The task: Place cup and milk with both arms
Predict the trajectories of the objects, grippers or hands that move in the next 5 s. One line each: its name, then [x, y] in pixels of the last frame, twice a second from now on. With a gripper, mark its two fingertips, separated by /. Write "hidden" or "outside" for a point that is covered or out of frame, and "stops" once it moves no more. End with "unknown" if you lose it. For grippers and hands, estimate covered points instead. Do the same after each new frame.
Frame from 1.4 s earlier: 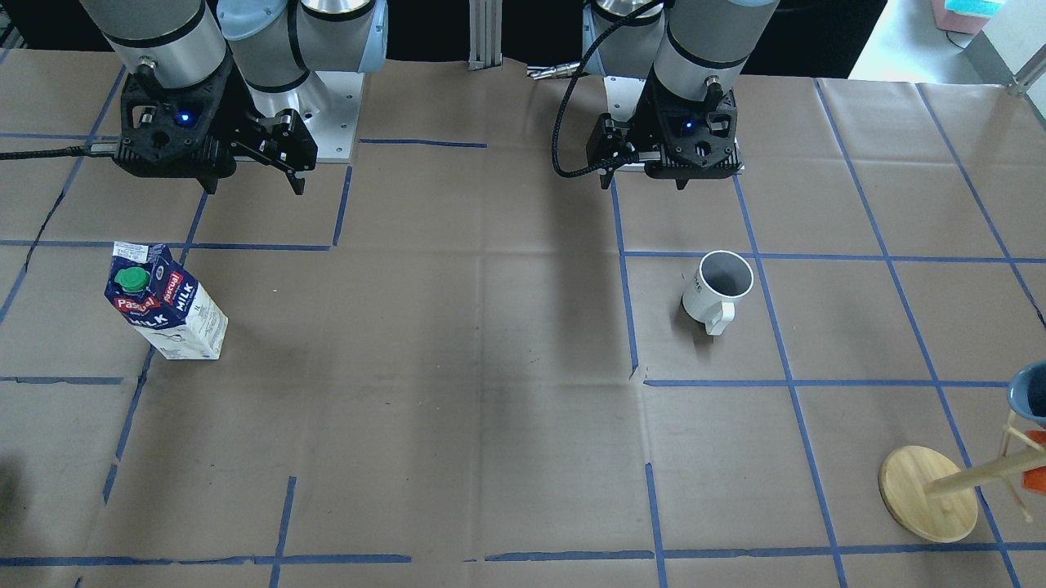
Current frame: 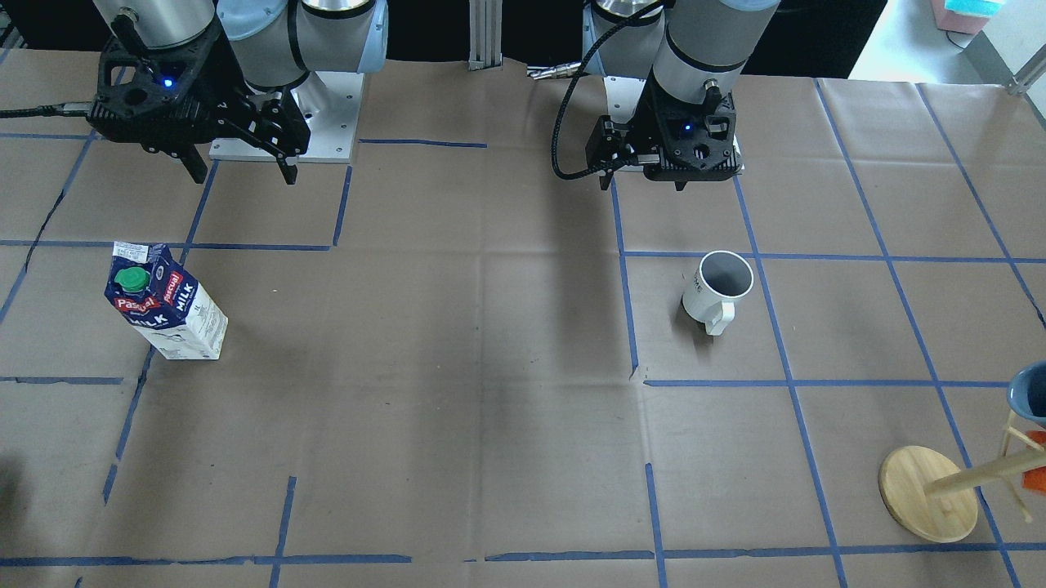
white mug: [717, 291] [717, 291] [717, 291] [717, 291] [717, 291] [717, 291] [717, 291] [714, 290] [670, 316] [591, 368] [514, 419]
robot's left gripper: [674, 185]/[606, 185] [676, 188]/[609, 185] [711, 219]/[647, 213] [748, 261]/[691, 257] [767, 280]/[713, 276] [770, 281]/[717, 277] [758, 279]/[711, 274] [737, 280]/[726, 279] [741, 284]/[738, 284] [672, 322]/[669, 322] [547, 409]/[544, 409]
robot's right gripper: [290, 180]/[207, 178] [284, 173]/[200, 170] [294, 166]/[212, 164] [296, 171]/[215, 168] [291, 176]/[211, 173] [291, 174]/[211, 171] [290, 175]/[210, 172] [290, 174]/[210, 171] [290, 174]/[210, 171] [284, 177]/[202, 173] [280, 199]/[196, 196]

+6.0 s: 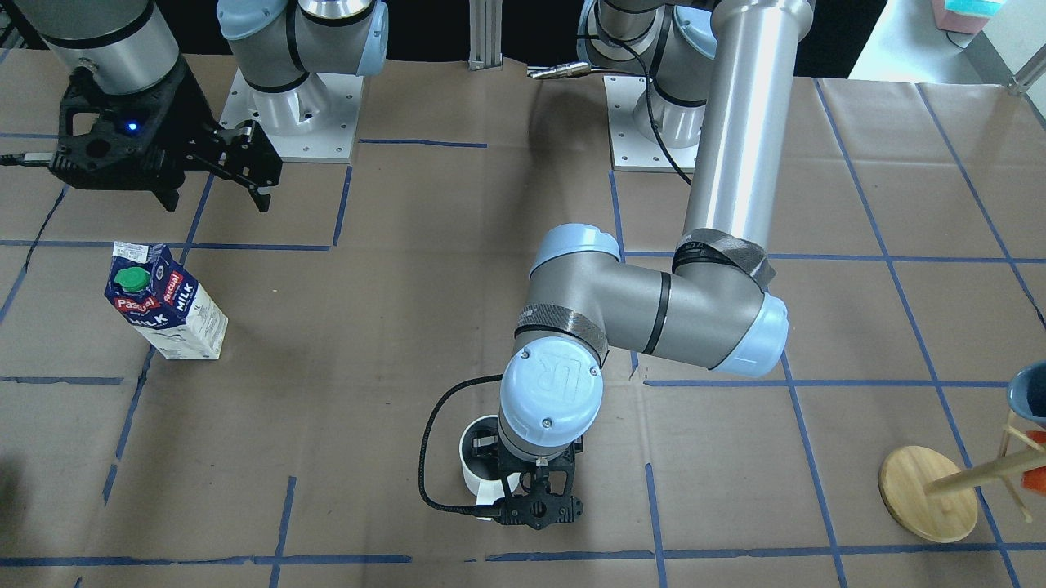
blue and white milk carton with green cap: [168, 304] [168, 304] [168, 304] [168, 304] [168, 304] [168, 304] [168, 304] [168, 304] [156, 306] [132, 311] [107, 316]
robot's left gripper: [525, 451]/[522, 451] [535, 450]/[516, 451] [587, 412]/[518, 410] [663, 253]/[592, 249] [697, 166]/[627, 165] stops
robot's right gripper: [254, 207]/[170, 205] [228, 209]/[144, 207] [207, 211]/[120, 212] [149, 213]/[64, 218] [132, 215]/[48, 225] [148, 245]/[70, 252] [173, 274]/[101, 279] [185, 279]/[117, 284] [177, 283]/[129, 285] [128, 286]/[97, 287] [102, 297]/[65, 296]

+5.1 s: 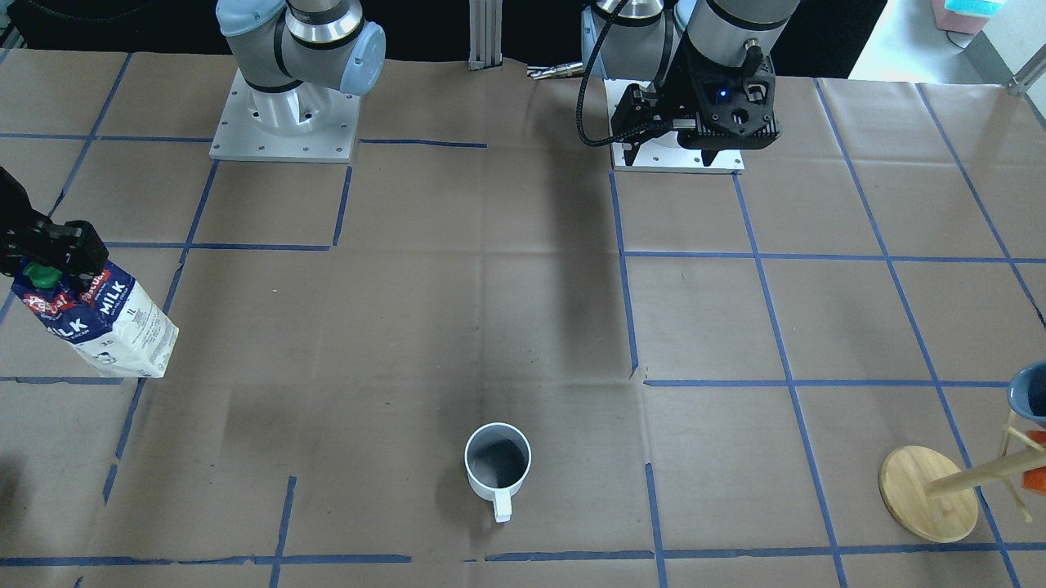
blue and white milk carton with green cap: [101, 317] [225, 401] [348, 485] [393, 491] [416, 476] [420, 472] stops
robot's right gripper: [125, 314]/[87, 314] [249, 407]/[208, 407] [364, 473]/[325, 471] [417, 493]/[380, 490] [443, 467]/[405, 463] [442, 467]/[377, 463] [366, 452]/[276, 465] [239, 325]/[154, 342] [250, 243]/[174, 251] [301, 200]/[222, 196] [317, 196]/[240, 191]

